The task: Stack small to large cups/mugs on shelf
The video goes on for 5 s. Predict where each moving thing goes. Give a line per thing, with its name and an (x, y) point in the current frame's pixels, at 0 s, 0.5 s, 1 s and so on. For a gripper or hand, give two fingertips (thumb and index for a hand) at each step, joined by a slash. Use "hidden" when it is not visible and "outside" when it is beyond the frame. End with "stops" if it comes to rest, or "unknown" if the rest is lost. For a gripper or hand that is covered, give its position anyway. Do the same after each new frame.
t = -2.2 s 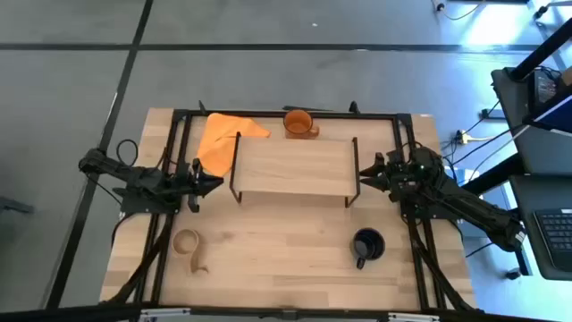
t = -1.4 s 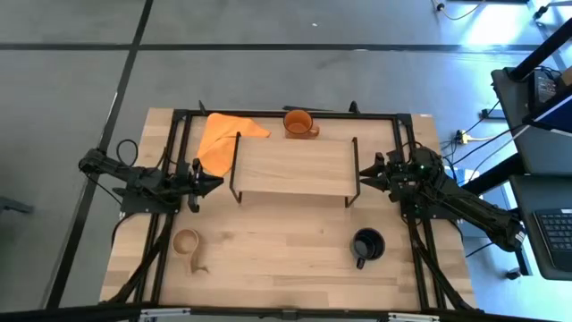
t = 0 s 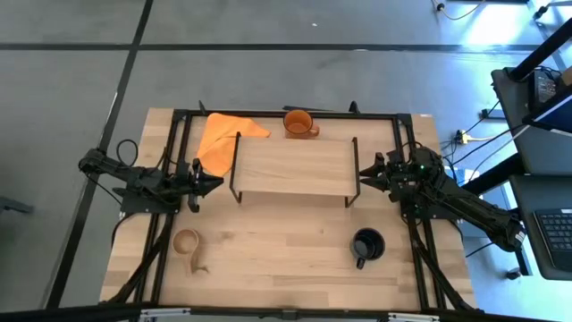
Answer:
robot's right gripper: (360, 181)/(358, 174) (360, 181)/(358, 174) (360, 177)/(358, 175) (393, 188)/(384, 181) (411, 171)/(406, 161) (415, 198)/(411, 190) (421, 197)/(417, 191) (494, 219)/(478, 207) (441, 125)/(441, 116) (441, 104)/(449, 92) (404, 183)/(391, 176)

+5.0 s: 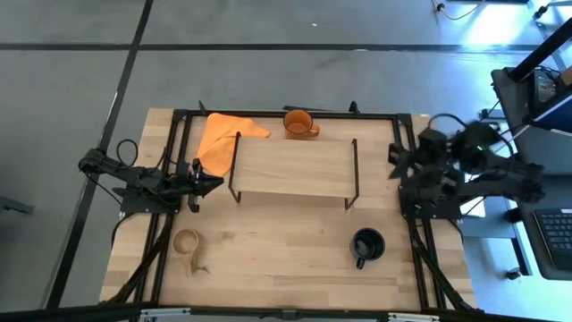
black mug: (367, 246) (367, 246) (367, 246) (367, 246) (367, 246) (367, 246) (368, 244) (372, 243) (373, 245) (352, 214) (340, 189)
robot's right gripper: (404, 183)/(391, 176) (424, 231)/(410, 227) (413, 222)/(411, 216) (401, 240)/(401, 233) (383, 247)/(387, 229) (374, 240)/(378, 226) (371, 233)/(376, 219) (373, 228)/(373, 227) (375, 231)/(375, 230) (362, 199)/(362, 198) (338, 158)/(338, 157)

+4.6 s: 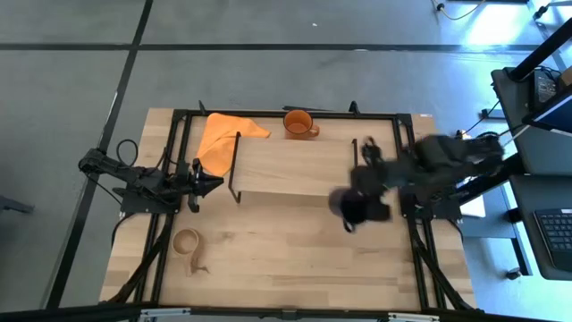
black mug: (347, 206) (338, 185) (330, 165) (326, 165) stops
robot's left gripper: (224, 180)/(224, 181) (224, 180)/(223, 181) (224, 180)/(223, 181) (224, 180)/(224, 181) (224, 180)/(223, 181) (224, 180)/(223, 181) (216, 162)/(216, 163) (192, 131)/(192, 132) (219, 107)/(221, 109) (247, 74)/(247, 74) (272, 92)/(273, 92)
robot's right gripper: (351, 191)/(351, 189) (335, 153)/(336, 151) (327, 152)/(328, 151) (328, 152)/(329, 147) (323, 140)/(325, 131) (315, 108)/(319, 102) (305, 97)/(310, 92) (307, 99)/(313, 96) (310, 102)/(316, 99) (312, 101)/(318, 98) (311, 105)/(317, 103)

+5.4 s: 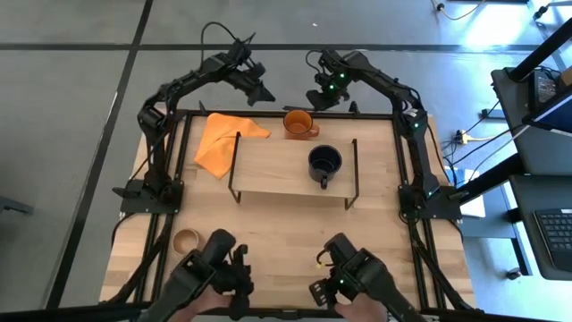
orange mug: (299, 126) (299, 126) (299, 126) (301, 126) (300, 125) (297, 114) (294, 101) (291, 114) (288, 134) (287, 146) (287, 148)
hand on the left: (232, 300)/(229, 281) (241, 303)/(241, 287) (243, 302)/(243, 287) (245, 302)/(245, 286) (246, 300)/(245, 284) (241, 294)/(239, 276) (236, 279)/(231, 262) (234, 274)/(227, 257) (232, 273)/(226, 254) (236, 279)/(230, 259) (237, 279)/(231, 260)
hand on the right: (335, 307)/(344, 292) (325, 310)/(335, 295) (321, 309)/(332, 295) (323, 308)/(333, 294) (323, 306)/(333, 292) (324, 303)/(335, 289) (322, 312)/(334, 300) outside outside outside outside
robot's left gripper: (275, 100)/(275, 101) (280, 110)/(280, 112) (279, 111)/(280, 112) (280, 118)/(281, 119) (280, 116)/(281, 117) (277, 111)/(277, 112) (270, 95)/(271, 96) (266, 79)/(267, 80) (268, 81)/(269, 82) (275, 88)/(276, 89) (275, 87)/(275, 88)
robot's right gripper: (314, 111)/(320, 110) (308, 111)/(314, 109) (306, 118)/(312, 116) (307, 118)/(311, 116) (306, 118)/(307, 117) (302, 106)/(303, 106) (304, 92)/(305, 92) (295, 103)/(296, 103) (294, 125)/(295, 125) (294, 137)/(295, 137) (294, 139)/(294, 138)

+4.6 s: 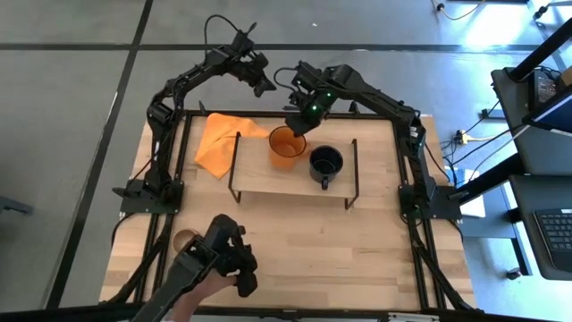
orange mug: (287, 148) (287, 148) (285, 153) (285, 159) stops
hand on the left: (238, 280)/(231, 260) (237, 278)/(231, 259) (237, 278)/(231, 259) (237, 278)/(231, 259) (237, 278)/(231, 259) (237, 278)/(231, 259) (227, 286)/(222, 267) (215, 299)/(212, 281) outside outside outside
robot's left gripper: (275, 88)/(276, 89) (275, 87)/(275, 88) (275, 87)/(275, 88) (275, 87)/(275, 88) (275, 87)/(275, 88) (275, 87)/(276, 88) (270, 94)/(270, 94) (262, 91)/(262, 92) (254, 109)/(254, 109) (243, 108)/(243, 108) (248, 132)/(248, 132)
robot's right gripper: (294, 138)/(296, 137) (293, 140)/(294, 139) (292, 143)/(294, 142) (291, 149)/(293, 148) (291, 149)/(293, 148) (289, 145)/(294, 142) (298, 119)/(302, 117) (303, 113)/(304, 113) (308, 110)/(308, 110) (312, 113)/(312, 113) (309, 129)/(309, 129)

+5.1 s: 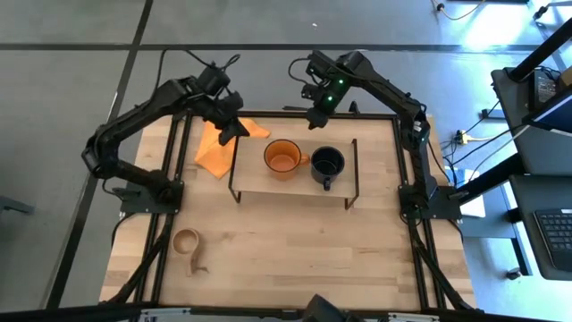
orange mug: (284, 160) (284, 160) (283, 161) (278, 159) (274, 159) (271, 160) (271, 160) (273, 159) (268, 160) (264, 161) (262, 159)
robot's left gripper: (249, 136)/(249, 136) (253, 166)/(253, 166) (263, 165)/(263, 165) (260, 164)/(260, 164) (251, 159)/(251, 159) (249, 160)/(249, 160) (249, 161)/(249, 161) (254, 157)/(254, 157) (252, 151)/(252, 151) (253, 143)/(253, 143) (252, 139)/(252, 139)
robot's right gripper: (309, 130)/(309, 130) (305, 141)/(305, 141) (301, 155)/(301, 155) (296, 155)/(296, 155) (290, 164)/(290, 164) (282, 170)/(282, 170) (291, 152)/(291, 152) (294, 155)/(294, 155) (286, 169)/(286, 169) (277, 169)/(277, 169) (277, 171)/(277, 171)

